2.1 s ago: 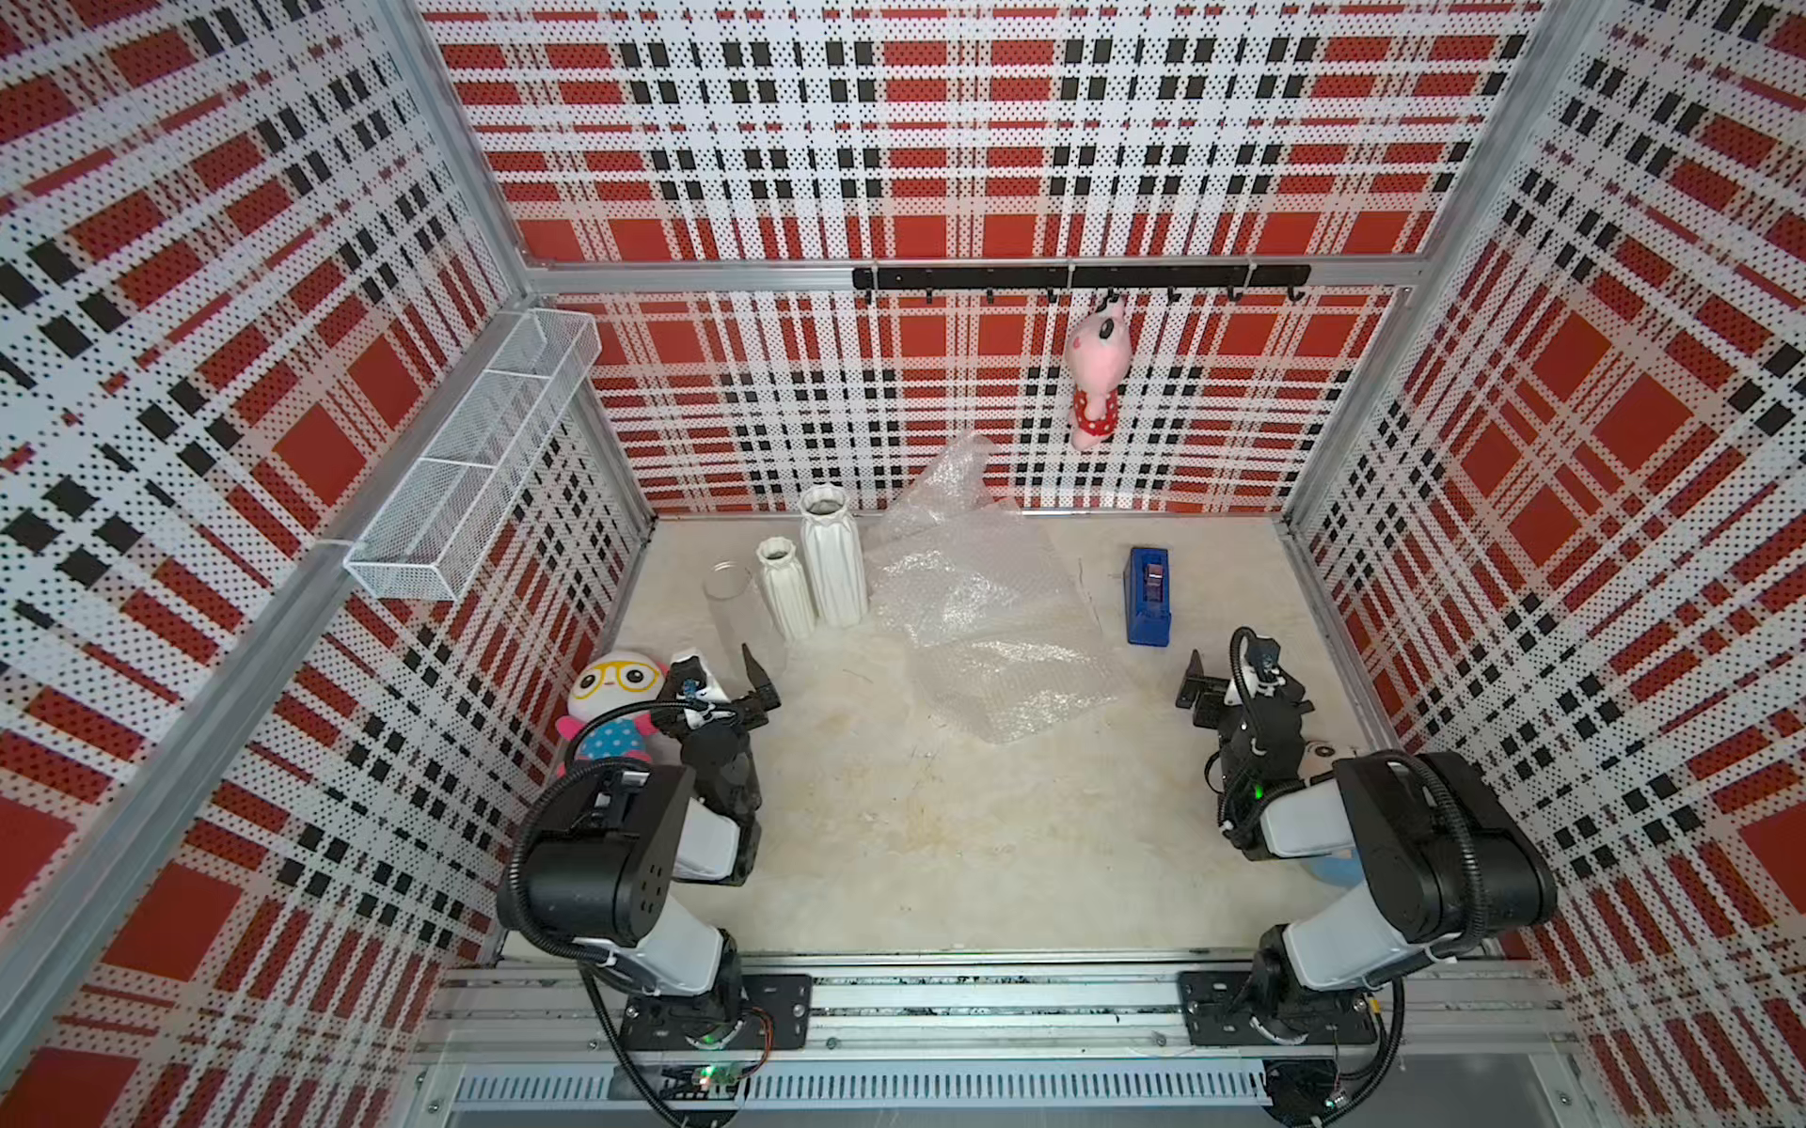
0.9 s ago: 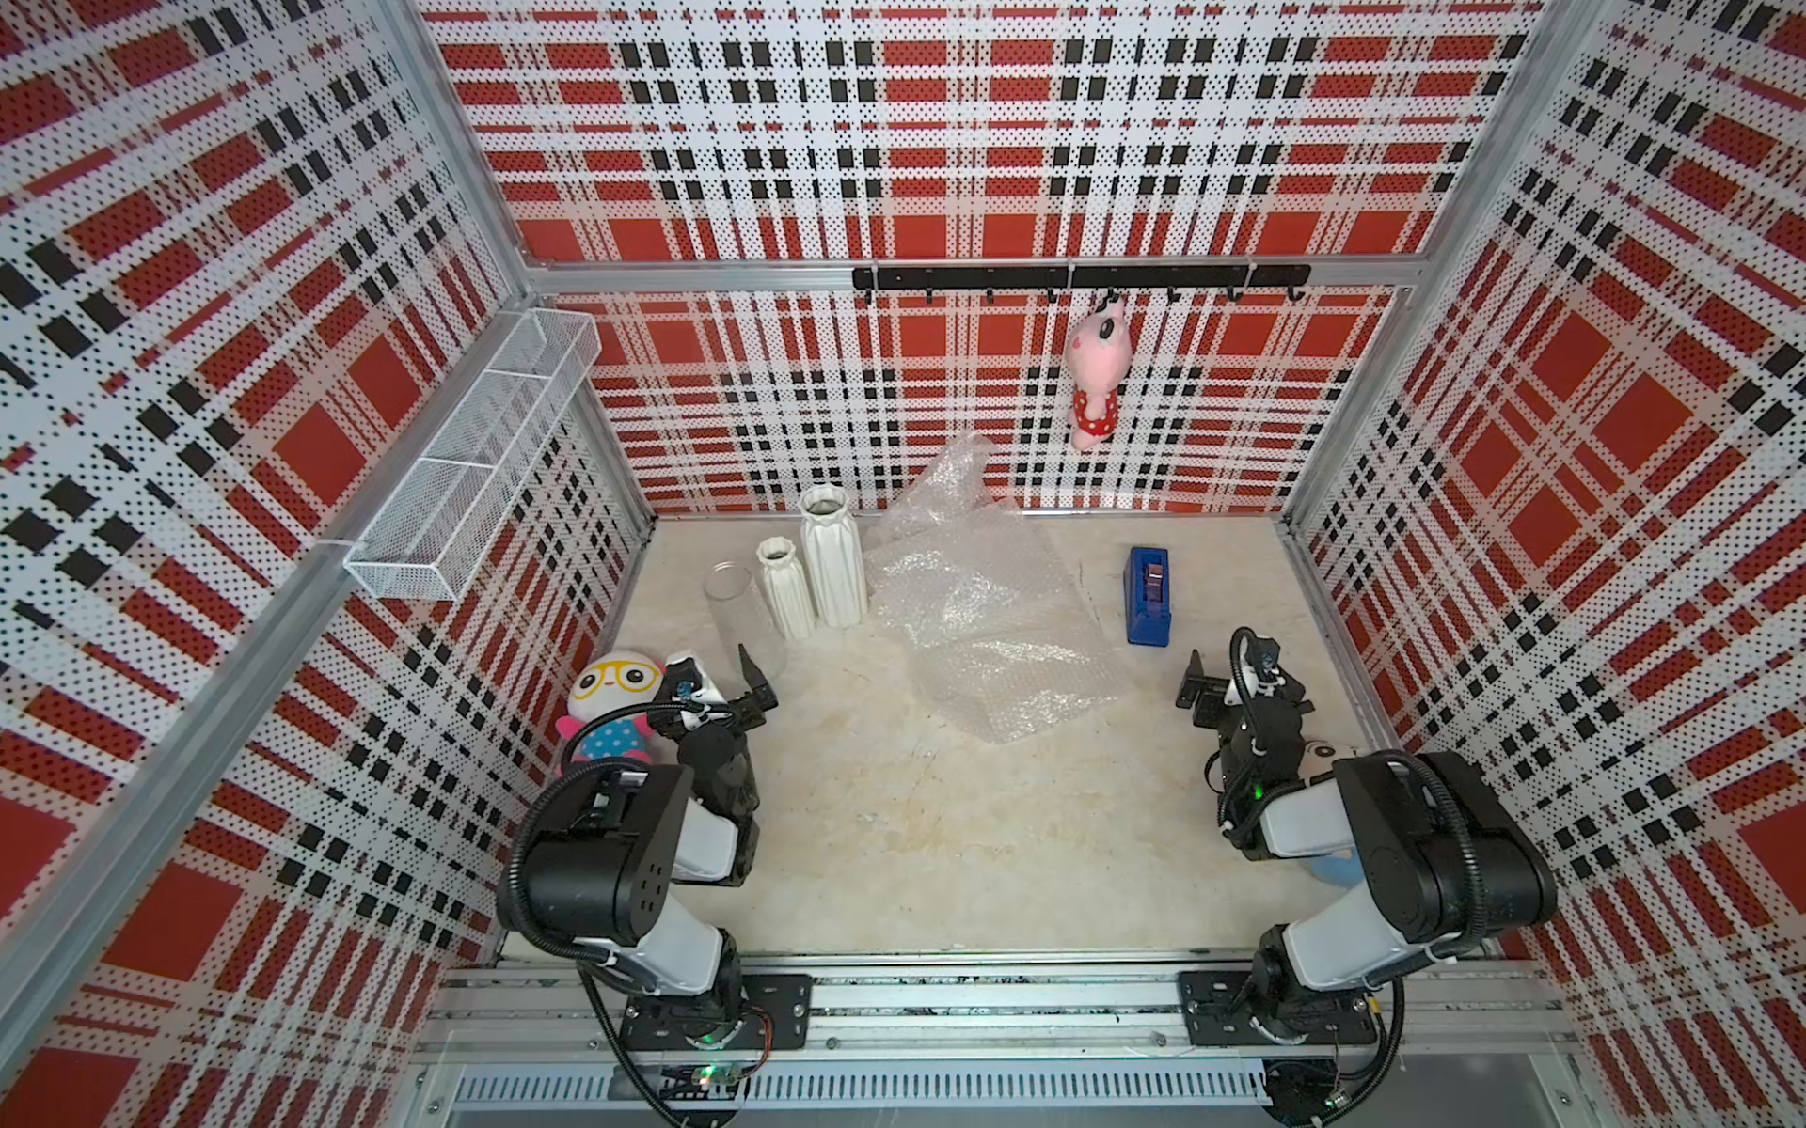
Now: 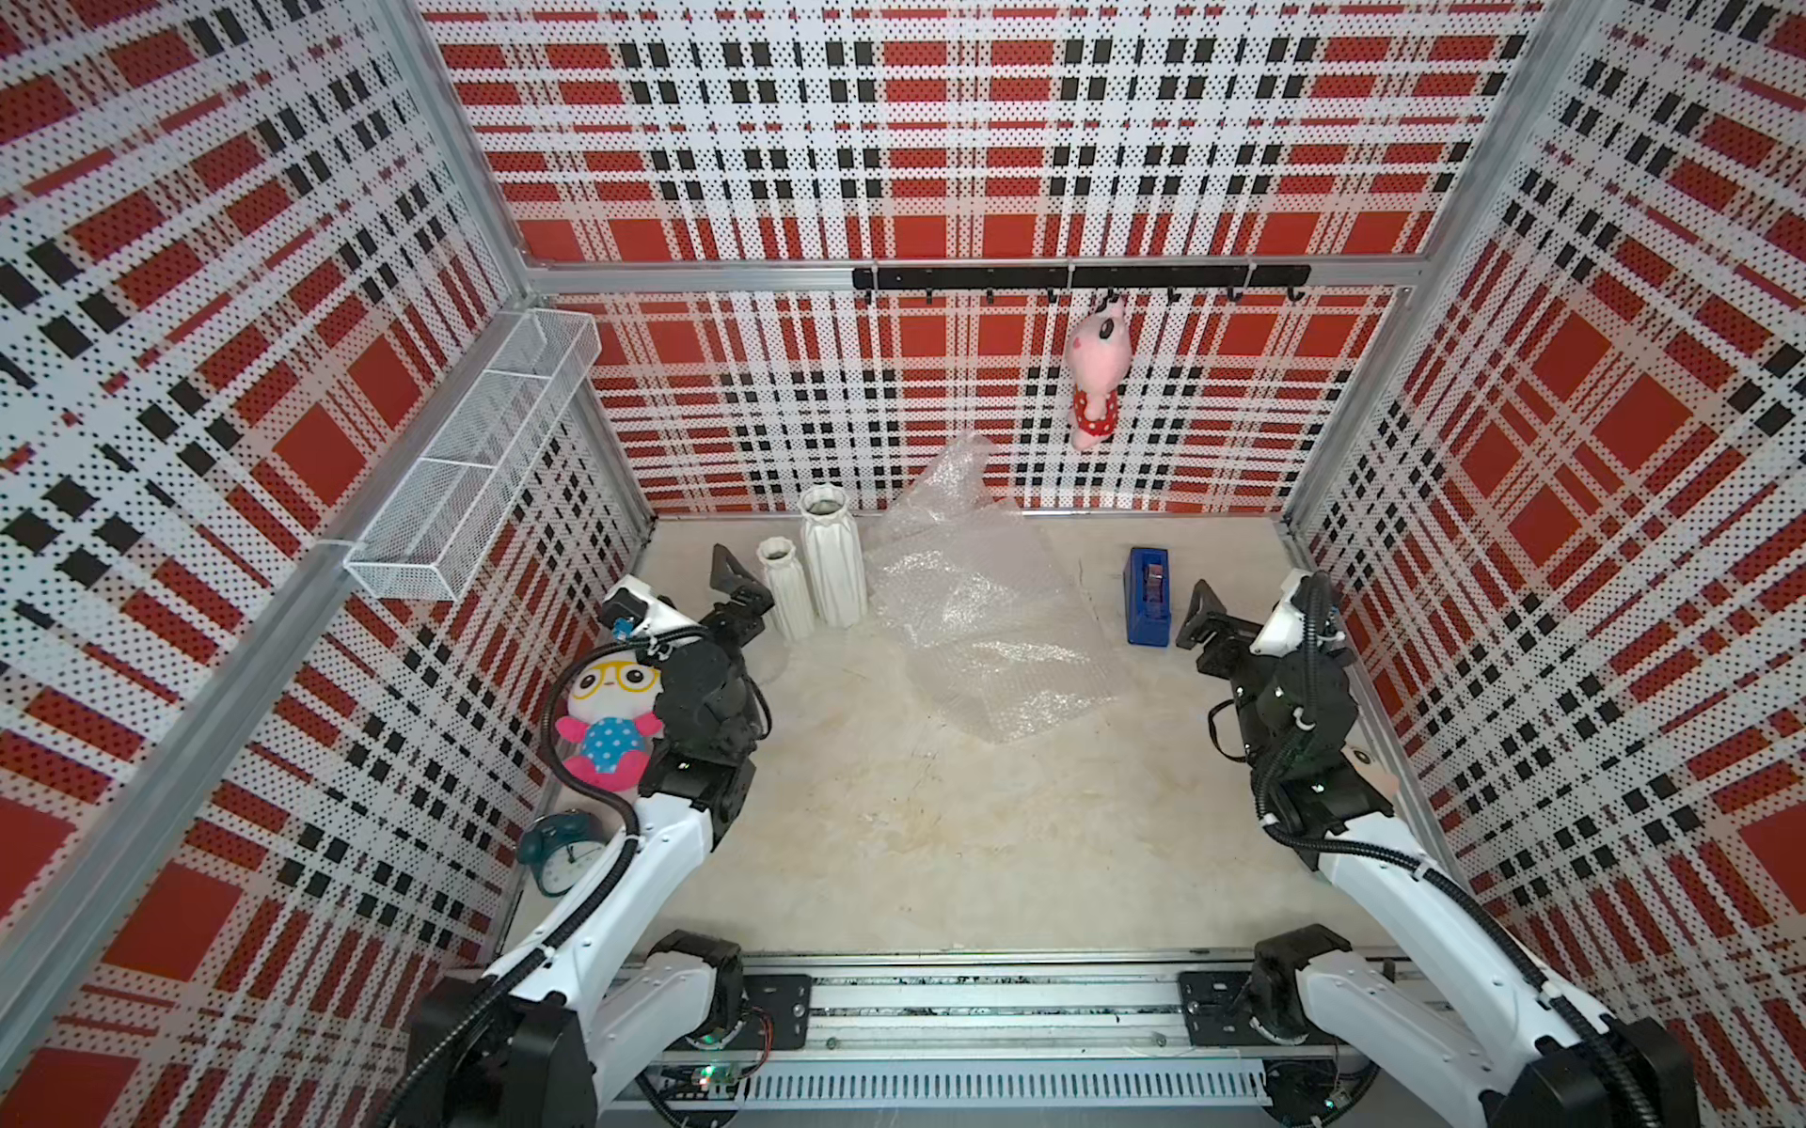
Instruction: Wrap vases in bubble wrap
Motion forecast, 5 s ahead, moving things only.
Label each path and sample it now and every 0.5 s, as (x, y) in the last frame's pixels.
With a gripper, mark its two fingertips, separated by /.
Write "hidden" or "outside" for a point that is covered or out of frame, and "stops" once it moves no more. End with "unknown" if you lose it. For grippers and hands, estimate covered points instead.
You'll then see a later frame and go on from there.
rectangular bubble wrap sheet: (1002, 626) (1002, 626) (1002, 626) (1002, 630) (1004, 652) (1006, 674) (1009, 693) (1016, 707) (1019, 717) stops
crumpled bubble wrap sheet: (951, 539) (951, 539) (951, 539) (953, 541) (963, 552) (974, 563) (978, 570) (959, 549) stops
robot's left gripper: (663, 598)/(719, 550) (869, 599)/(936, 579) (935, 674)/(997, 664) (948, 685)/(970, 680) (934, 682)/(940, 681) (1010, 644)/(1042, 643) (1023, 667)/(1058, 667) (977, 579)/(1010, 573) (976, 614)/(1020, 612) (975, 713)/(1024, 715) (943, 802)/(990, 804)
robot's right gripper: (1202, 584)/(1277, 607) (1136, 627)/(1200, 643) (1109, 659)/(1153, 676) (1109, 672)/(1121, 676) (1133, 679)/(1135, 680) (1123, 765)/(1125, 766) (1128, 765)/(1130, 766) (1130, 802)/(1132, 802) (1127, 802)/(1174, 818) (1103, 736)/(1143, 748) (1087, 776)/(1125, 787)

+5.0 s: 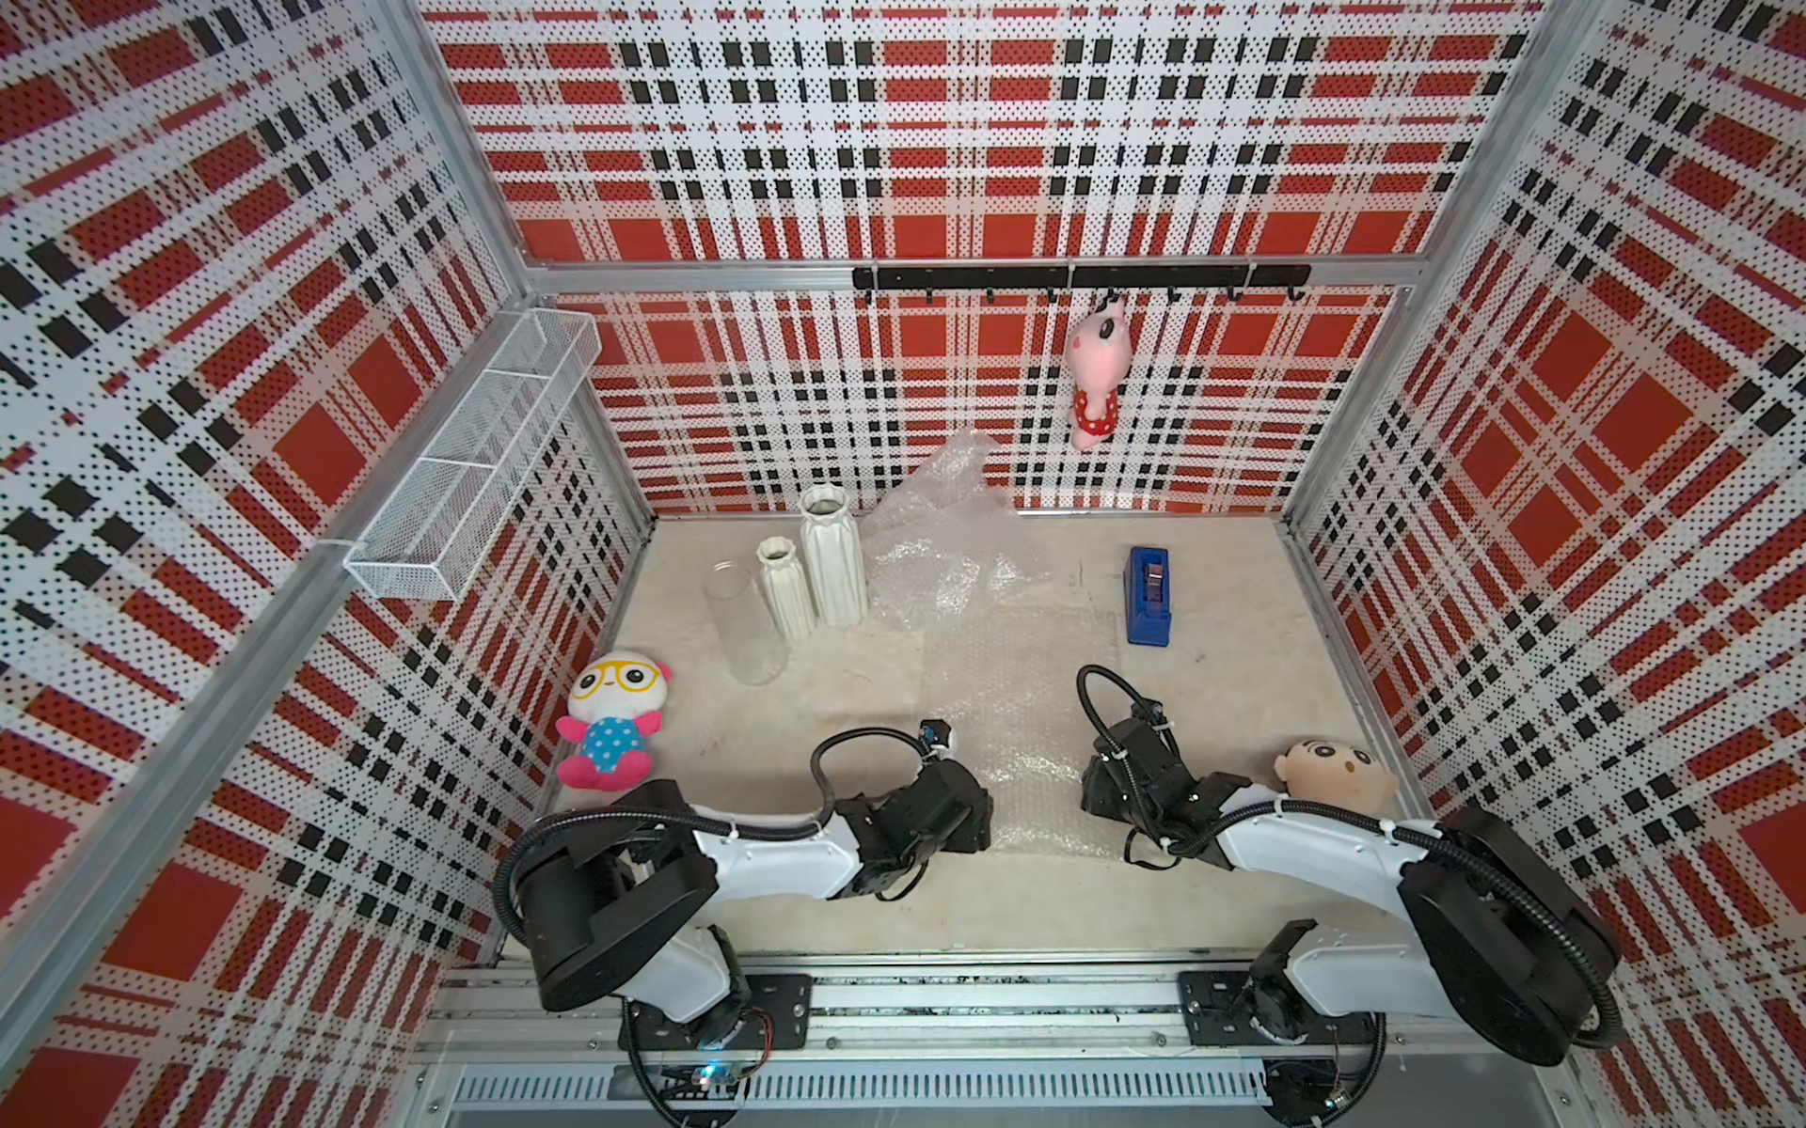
rectangular bubble wrap sheet: (1019, 725) (1019, 725) (1013, 725) (985, 734) stops
robot's left gripper: (943, 802)/(990, 804) (946, 783)/(994, 784) (963, 803)/(1010, 808) (919, 827)/(969, 830) (918, 795)/(971, 799) (781, 607)/(844, 579) (668, 597)/(727, 552) (685, 599)/(747, 561) (697, 595)/(748, 568) (700, 596)/(745, 574) (719, 601)/(765, 582)
robot's right gripper: (1087, 776)/(1125, 787) (1093, 761)/(1139, 773) (1095, 777)/(1147, 787) (1051, 790)/(1102, 795) (1063, 774)/(1128, 783) (1100, 696)/(1171, 711) stops

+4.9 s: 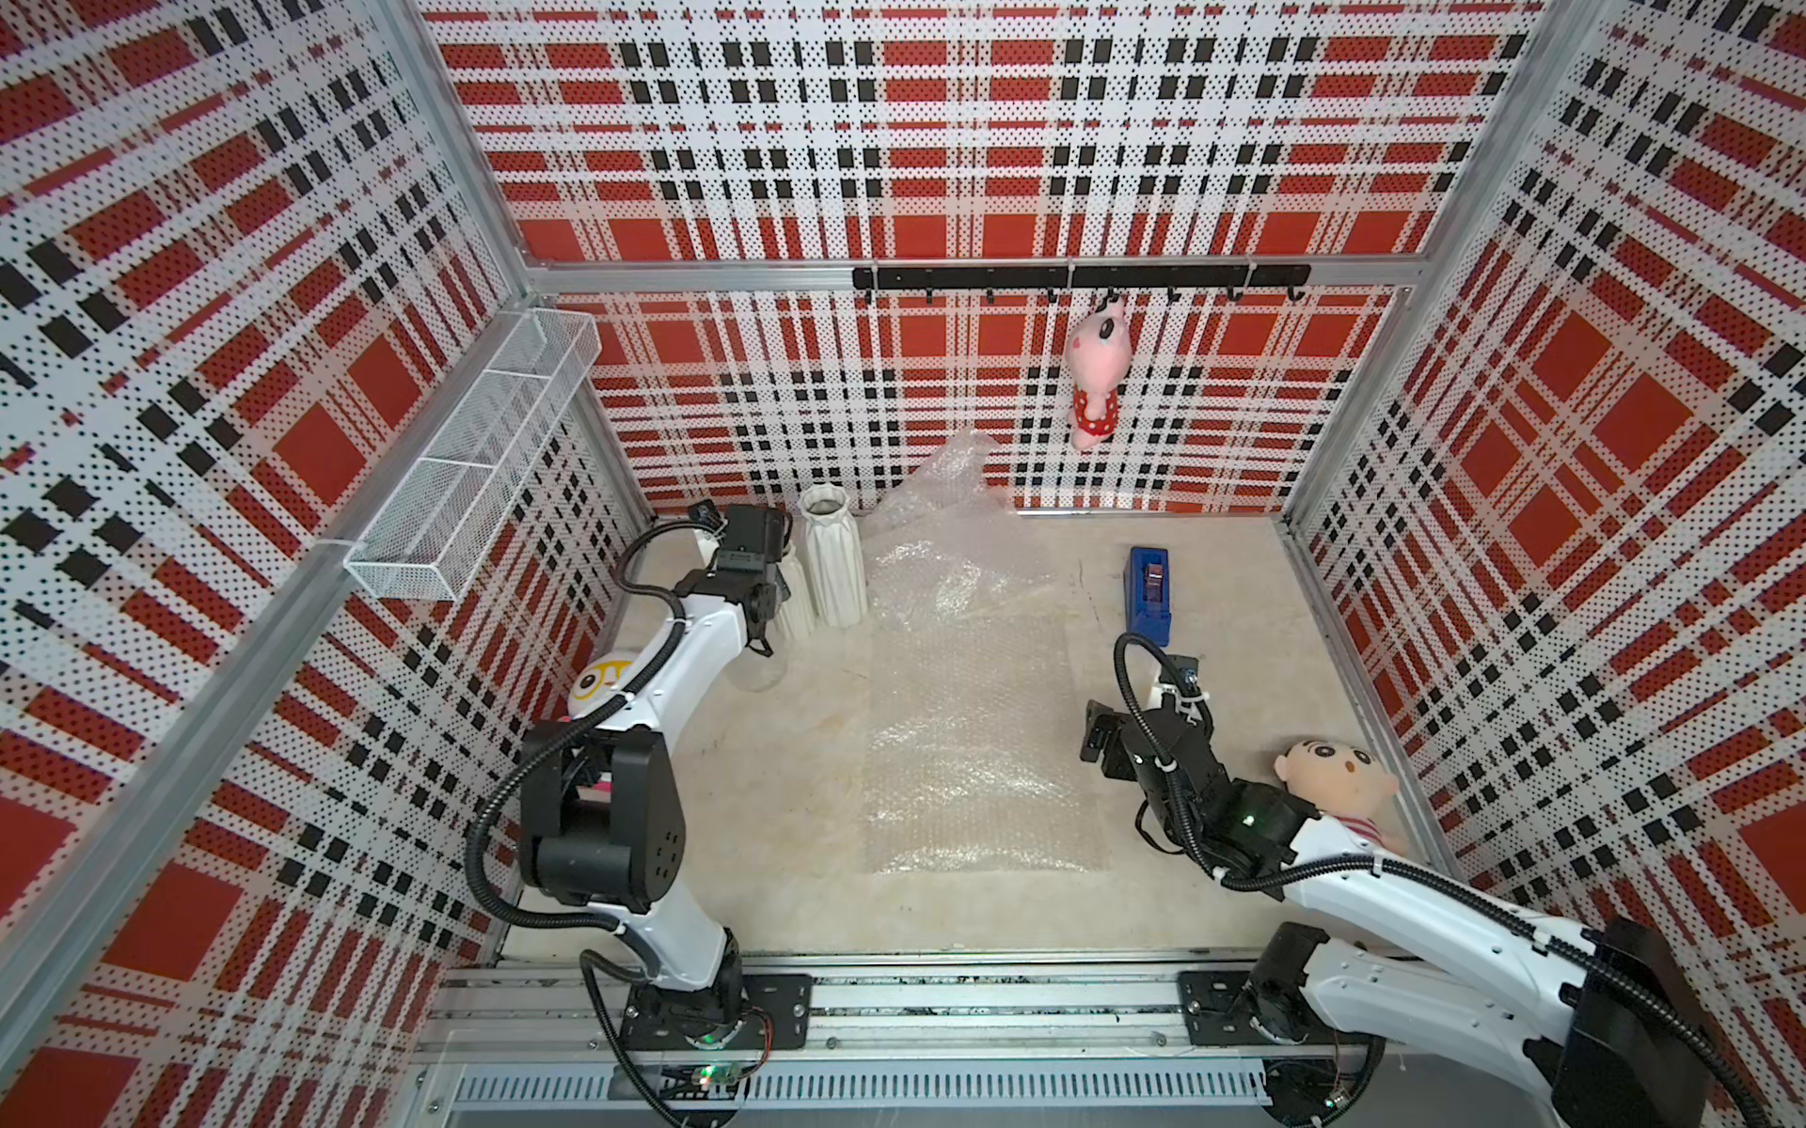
clear glass vase: (751, 629) (811, 646) (880, 663) (932, 679) (954, 692) (963, 704) (974, 722) (982, 777) (982, 804) stops
robot's left gripper: (710, 598)/(755, 577) (784, 608)/(834, 595) (860, 626)/(911, 618) (919, 641)/(971, 638) (929, 643)/(981, 638) (915, 644)/(978, 634) (749, 646)/(811, 610) (768, 718)/(824, 684) (787, 740)/(841, 709) (790, 741)/(845, 710) (838, 738)/(896, 722)
robot's right gripper: (1093, 704)/(1165, 715) (1040, 711)/(1111, 702) (976, 726)/(1036, 684) (940, 726)/(993, 671) (941, 715)/(989, 670) (944, 714)/(985, 673) (976, 751)/(1009, 703) (985, 790)/(1000, 731) (985, 827)/(985, 767) (977, 840)/(975, 763) (973, 825)/(979, 747)

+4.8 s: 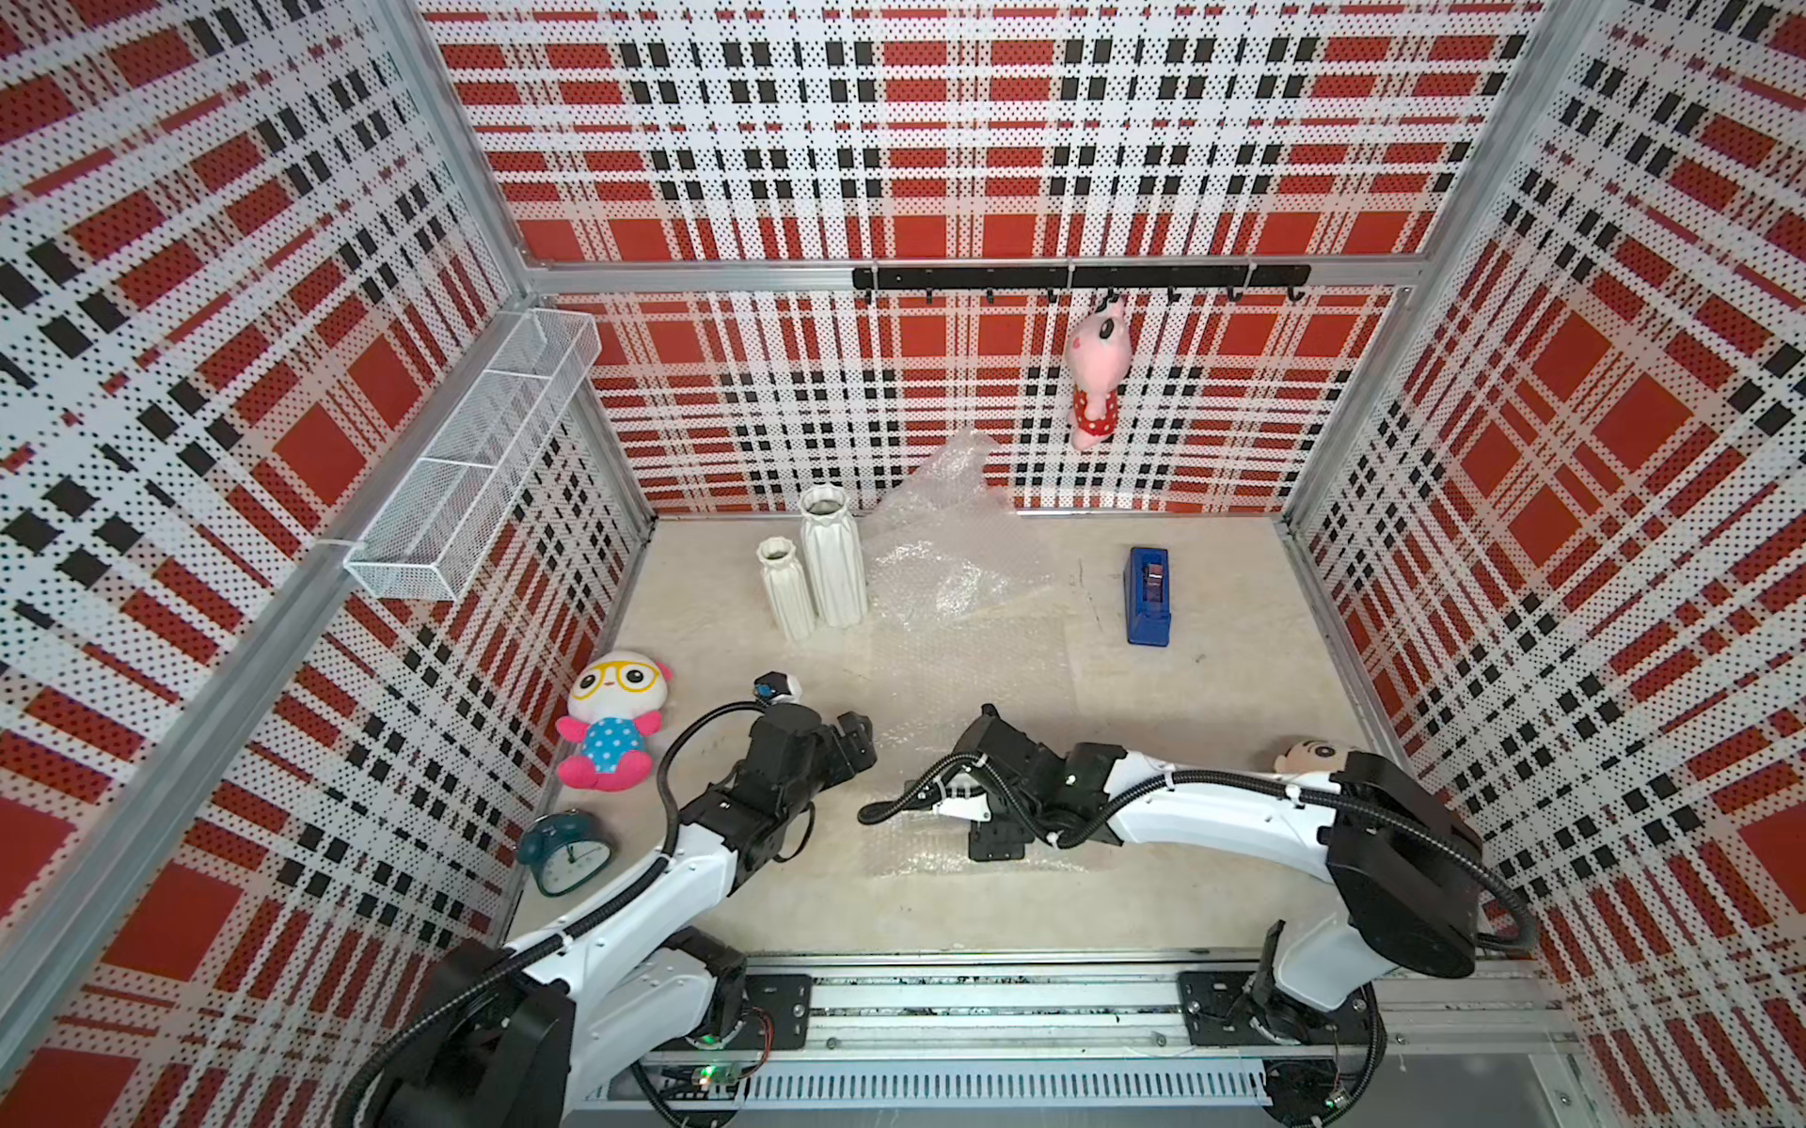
clear glass vase: (982, 809) (982, 804) (982, 804) (982, 804) (982, 804) (982, 801) (982, 801) (980, 793) (978, 779) stops
robot's left gripper: (812, 747)/(868, 723) (859, 743)/(915, 734) (868, 737)/(918, 729) (875, 720)/(924, 713) (889, 713)/(937, 709) (898, 704)/(946, 700) (898, 710)/(946, 707) (912, 706)/(960, 705) (917, 704)/(965, 706) (941, 700)/(987, 708) (963, 715)/(1002, 726)
robot's right gripper: (973, 832)/(973, 753) (986, 871)/(994, 805) (990, 896)/(997, 850) (999, 886)/(1002, 857) (999, 866)/(999, 857) (997, 870)/(1001, 835) (1005, 872)/(1008, 839) (1004, 848)/(1005, 845) (1001, 825)/(1001, 823) (1002, 817)/(1003, 813) (1002, 817)/(1006, 806)

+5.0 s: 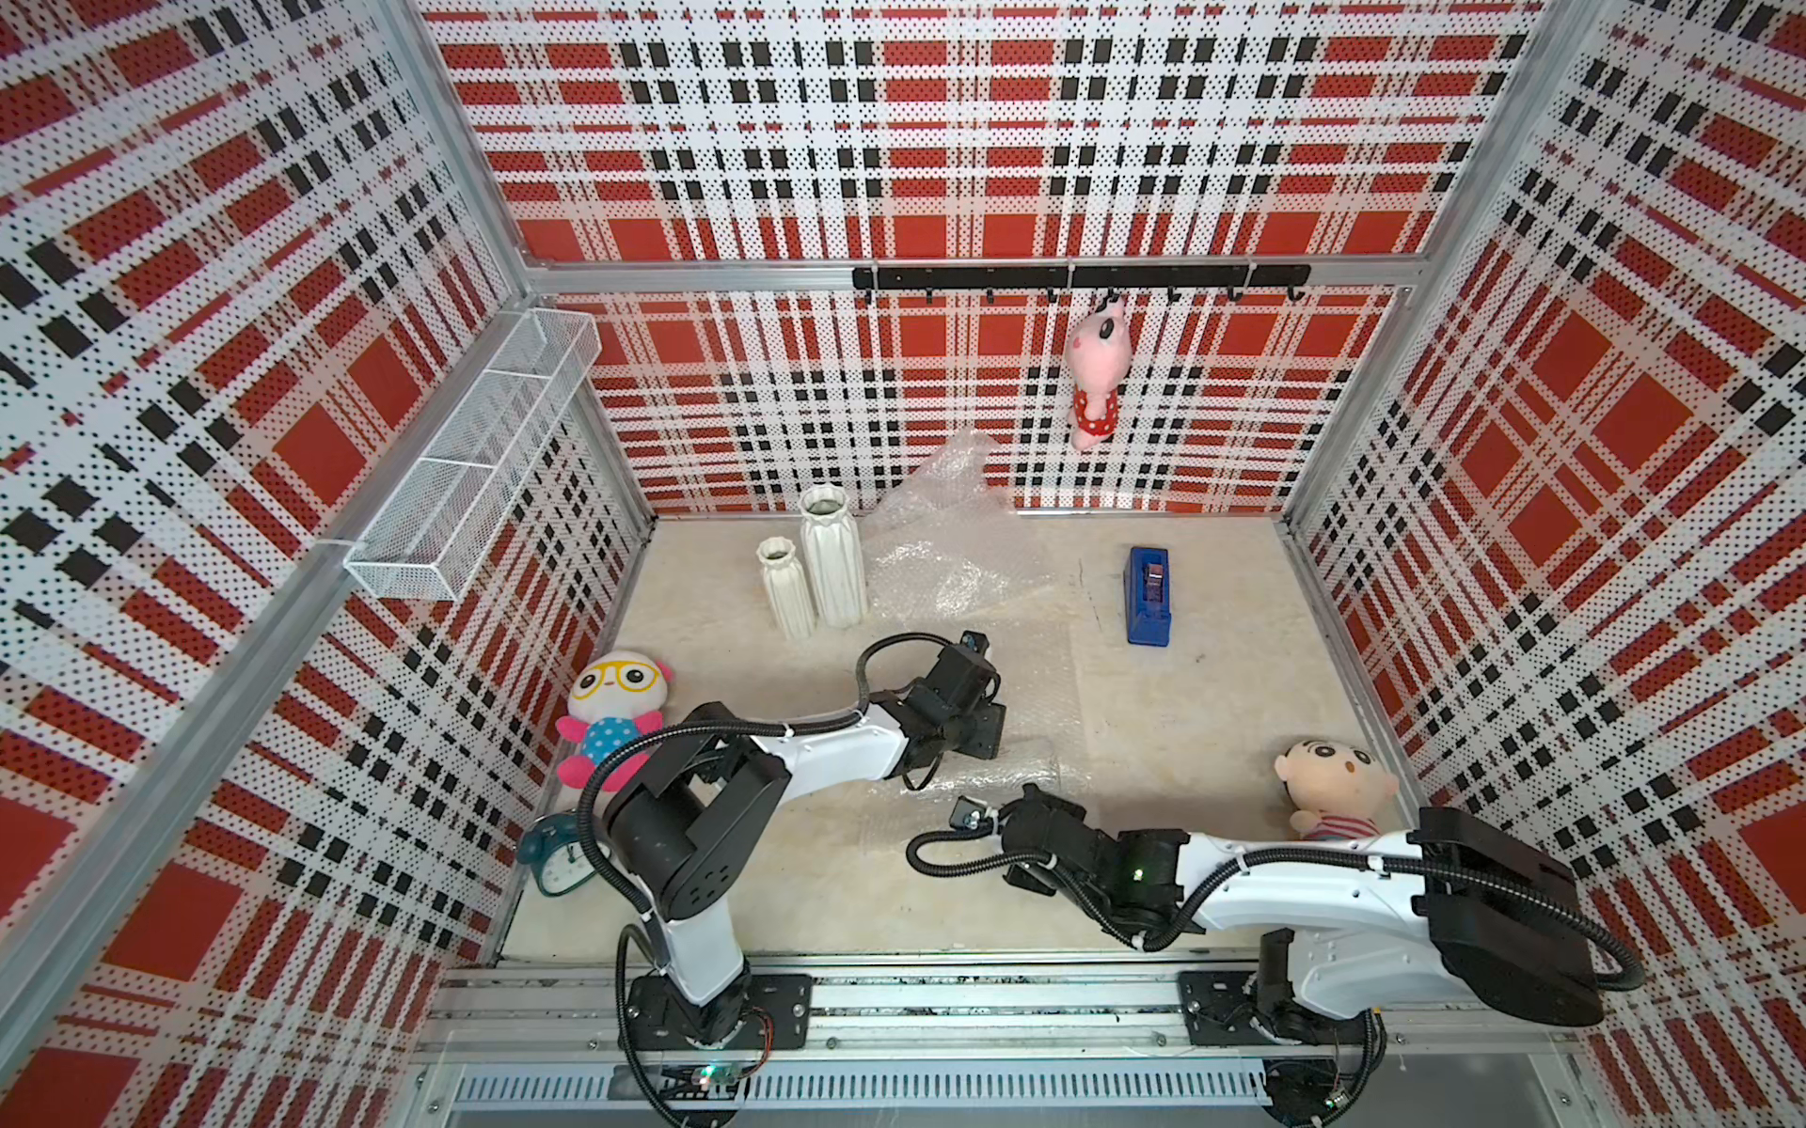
robot's left gripper: (963, 715)/(1002, 726) (977, 722)/(1012, 735) (962, 713)/(1001, 722) (958, 709)/(997, 716) (954, 702)/(993, 708) (965, 706)/(992, 710) (968, 704)/(991, 708) (962, 700)/(990, 703) (870, 671)/(912, 664) (878, 756)/(914, 751) (894, 756)/(932, 750)
robot's right gripper: (1002, 817)/(1006, 806) (1002, 815)/(1008, 801) (1003, 803)/(1005, 798) (1004, 781)/(1005, 779) (1006, 763)/(1008, 761) (1002, 755)/(1003, 753) (1004, 749)/(1005, 747) (1003, 741)/(1004, 739) (1002, 735)/(1004, 733) stops

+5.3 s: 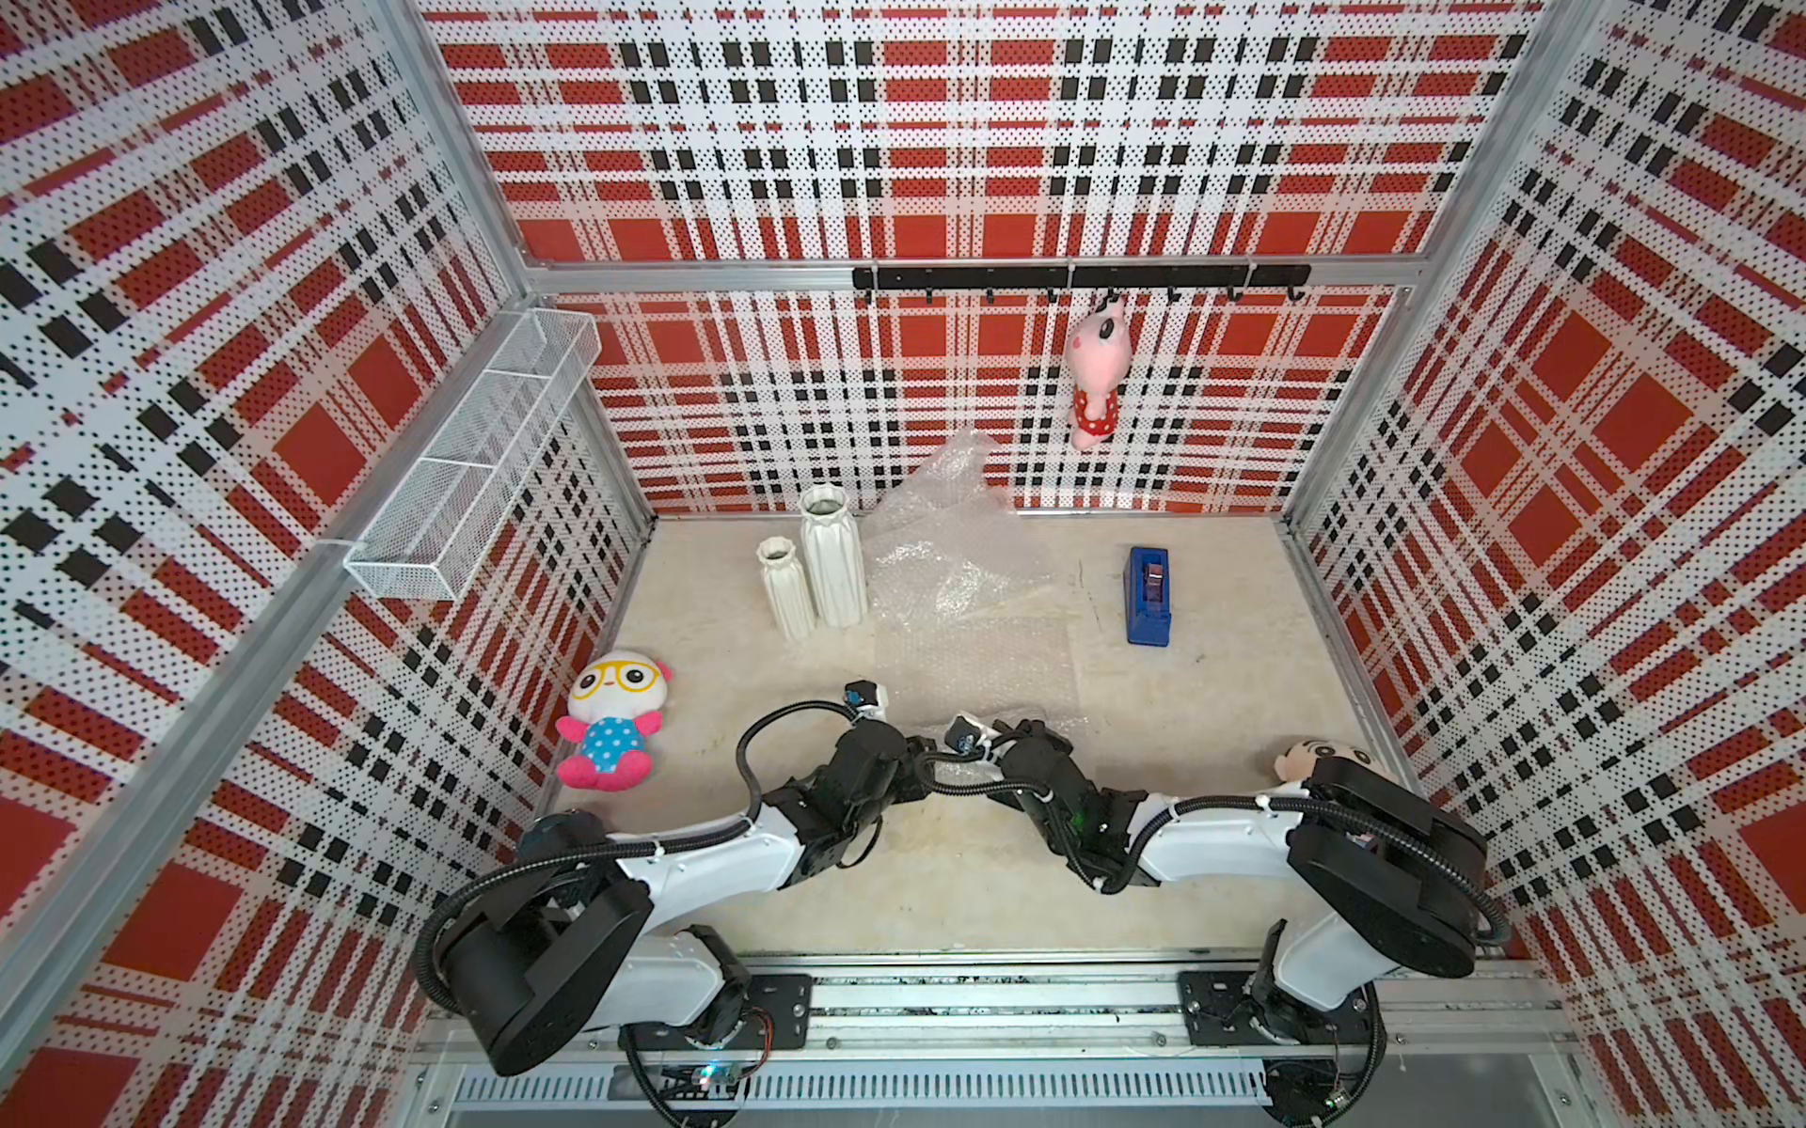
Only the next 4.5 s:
robot's left gripper: (898, 752)/(933, 745) (900, 749)/(934, 743) (901, 745)/(935, 740) (901, 744)/(935, 738) (900, 737)/(935, 731) (892, 723)/(934, 715) (864, 711)/(915, 699) (863, 730)/(911, 717) (882, 725)/(930, 716) (890, 715)/(937, 707)
robot's right gripper: (998, 726)/(1001, 722) (990, 730)/(1020, 689) (984, 798)/(995, 734) (986, 787)/(987, 721) (986, 773)/(983, 712) (983, 759)/(979, 704) (977, 764)/(979, 708) (957, 785)/(971, 728) stops

